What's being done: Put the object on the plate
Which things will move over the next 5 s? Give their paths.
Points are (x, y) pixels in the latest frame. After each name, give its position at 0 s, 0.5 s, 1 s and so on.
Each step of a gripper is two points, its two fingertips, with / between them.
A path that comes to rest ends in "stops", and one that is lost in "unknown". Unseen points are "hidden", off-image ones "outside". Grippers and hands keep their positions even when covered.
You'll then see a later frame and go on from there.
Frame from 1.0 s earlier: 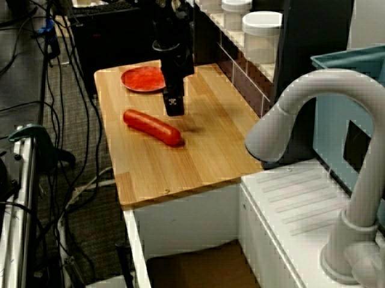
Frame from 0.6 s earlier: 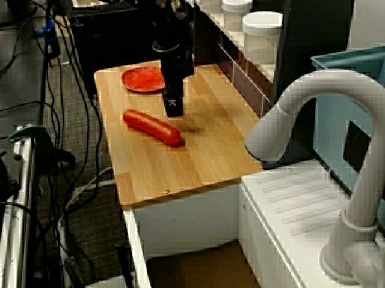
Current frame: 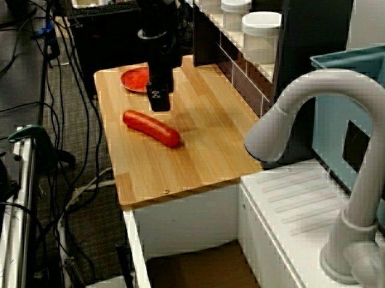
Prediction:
red sausage: (152, 128) (152, 128) (152, 128) (152, 125) (151, 121) (150, 116) (143, 96) (134, 71) (131, 58) (136, 65) (139, 74)
black robot gripper: (161, 110)/(167, 91) (157, 101)/(166, 84) (136, 118)/(154, 99) (131, 124)/(150, 105) (136, 122)/(152, 107) (142, 121)/(154, 109) (137, 102)/(147, 91) (130, 78)/(137, 67) (127, 64)/(131, 55) (133, 72)/(137, 62) (131, 79)/(134, 68)

